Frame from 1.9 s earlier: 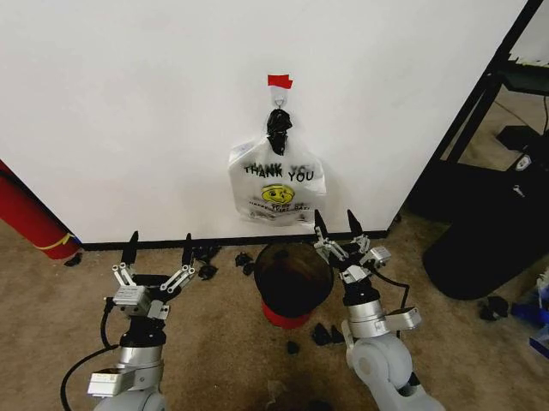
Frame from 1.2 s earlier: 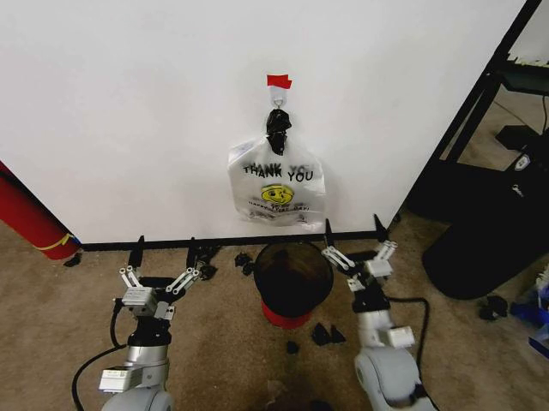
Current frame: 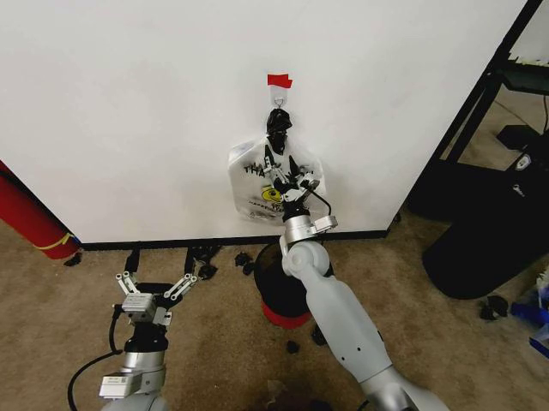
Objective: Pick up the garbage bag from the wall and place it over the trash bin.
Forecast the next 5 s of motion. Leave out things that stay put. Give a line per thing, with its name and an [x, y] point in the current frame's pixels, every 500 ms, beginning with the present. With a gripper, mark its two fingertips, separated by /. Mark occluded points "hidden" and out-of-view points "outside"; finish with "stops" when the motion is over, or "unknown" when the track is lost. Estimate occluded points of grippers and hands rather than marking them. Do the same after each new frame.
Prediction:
robot's right gripper: [287, 156]/[267, 148] [287, 153]/[266, 146] [284, 148]/[265, 144] [283, 147]/[267, 144] [283, 147]/[272, 145] [284, 146]/[276, 144] [286, 147]/[277, 145] [282, 146]/[277, 145] [281, 147]/[281, 147] [283, 172]/[283, 172] [289, 202]/[289, 202]

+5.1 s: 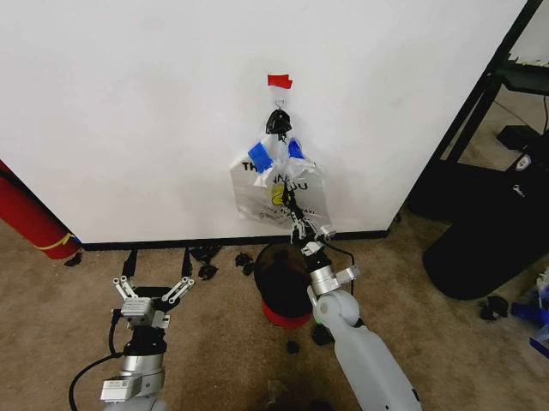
translucent plastic bag with blue handles: [281, 179] [286, 182] [291, 186] [290, 191] [289, 197] [287, 202] [287, 200] [287, 198] stops
robot's left gripper: [136, 248]/[185, 249] [135, 249]/[184, 251] [133, 250]/[183, 252] [135, 251]/[184, 253] [137, 250]/[185, 251] [136, 250]/[183, 251] [136, 249]/[184, 250] [136, 249]/[183, 251] [147, 238]/[194, 243] [192, 208]/[235, 232] [207, 187]/[236, 217]
robot's right gripper: [291, 204]/[291, 204] [293, 216]/[293, 216] [294, 230]/[294, 230] [299, 247]/[299, 247] [301, 265]/[301, 265] [300, 281]/[300, 281] [299, 292]/[299, 292] [297, 286]/[296, 286] [307, 237]/[307, 237] [296, 247]/[296, 247] [286, 250]/[286, 250]

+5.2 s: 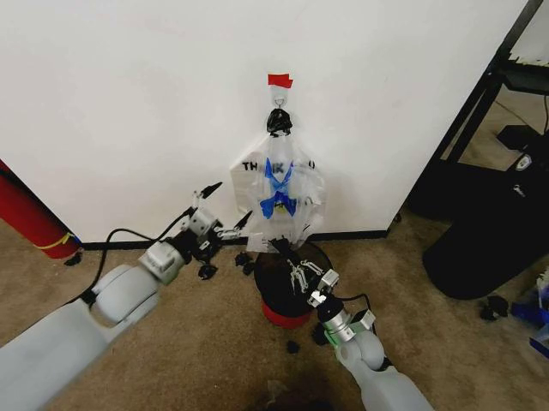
robot's left gripper: [220, 184]/[248, 210] [254, 176]/[283, 202] [259, 185]/[279, 203] [260, 188]/[265, 194] [259, 195]/[259, 195] [271, 201]/[271, 201] [268, 189]/[268, 189] [268, 193]/[268, 193] [270, 196]/[271, 196] [272, 199]/[272, 199] [269, 202]/[269, 202]
robot's right gripper: [283, 249]/[283, 249] [282, 247]/[282, 247] [280, 246]/[280, 246] [277, 243]/[277, 243] [282, 246]/[282, 246] [287, 247]/[286, 247] [295, 257]/[295, 257] [303, 260]/[294, 276] [323, 211]/[298, 235] [313, 189]/[292, 218] [298, 190]/[287, 217]

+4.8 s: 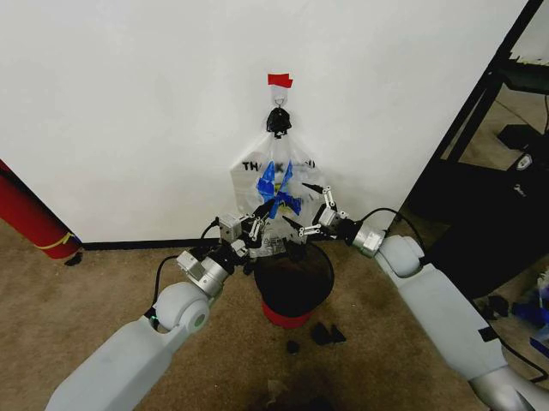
translucent plastic bag with blue handles: [286, 200] [287, 200] [287, 200] [287, 201] [281, 205] [284, 215] [280, 228] [276, 250] [280, 252] [286, 266] [290, 280]
robot's left gripper: [271, 201]/[271, 201] [268, 202]/[268, 202] [268, 204]/[269, 204] [262, 206]/[262, 206] [237, 213]/[237, 213] [224, 230]/[224, 230] [219, 254]/[219, 254] [210, 239]/[210, 239] [225, 252]/[225, 252] [240, 277]/[240, 277] [232, 296]/[232, 296]
robot's right gripper: [303, 187]/[286, 217] [298, 186]/[290, 205] [313, 194]/[311, 197] [315, 196]/[315, 196] [321, 228]/[321, 228] [335, 266]/[334, 266] [333, 281]/[332, 281] [326, 274]/[326, 274] [315, 283]/[315, 283] [328, 292]/[328, 292] [346, 309]/[346, 310]

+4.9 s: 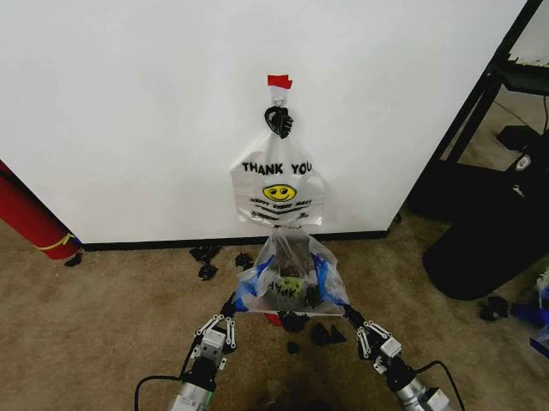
robot's left gripper: [235, 294]/[235, 294] [228, 304]/[228, 304] [226, 296]/[227, 296] [232, 300]/[232, 300] [228, 301]/[238, 306] [219, 298]/[246, 317] [217, 285]/[249, 307] [216, 242]/[246, 270] [248, 210]/[269, 233] [282, 214]/[296, 239] [282, 220]/[290, 245]
robot's right gripper: [345, 307]/[344, 307] [345, 310]/[345, 310] [341, 287]/[341, 287] [339, 283]/[338, 283] [342, 289]/[334, 292] [368, 295]/[346, 311] [366, 286]/[339, 307] [370, 267]/[342, 287] [411, 209]/[368, 222] [470, 210]/[416, 216] [468, 219]/[415, 223]

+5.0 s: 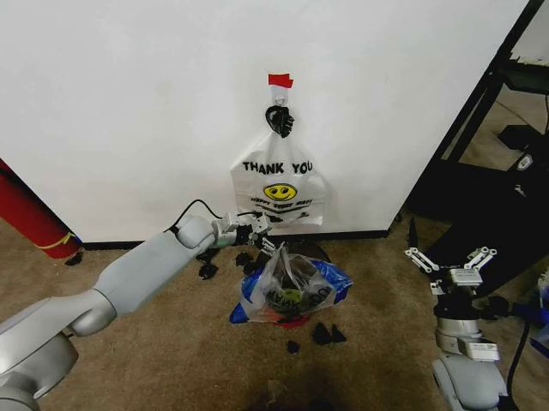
translucent plastic bag with blue handles: [288, 287] [288, 287] [286, 288] [270, 287] [256, 296] [269, 303] [280, 304] [290, 303] [297, 300] stops
black and red trash bin: [293, 284] [293, 284] [291, 284] [272, 276] [244, 278] [255, 292] [265, 295] [275, 293] [280, 292] stops
robot's left gripper: [281, 221]/[289, 246] [283, 233]/[286, 244] [283, 243]/[284, 246] [246, 253]/[247, 254] [218, 258]/[219, 259] [220, 284]/[221, 284] [236, 286]/[237, 286] [239, 286]/[244, 285] [210, 255]/[233, 253] [250, 224]/[279, 242] [268, 245]/[294, 264]
robot's right gripper: [466, 219]/[414, 223] [453, 222]/[402, 226] [452, 226]/[401, 230] [430, 221]/[383, 227] [412, 218]/[368, 226] [396, 224]/[354, 234] [397, 229]/[354, 240] [388, 232]/[347, 242] [389, 232]/[347, 243] [386, 239]/[348, 249] [392, 236]/[354, 244]

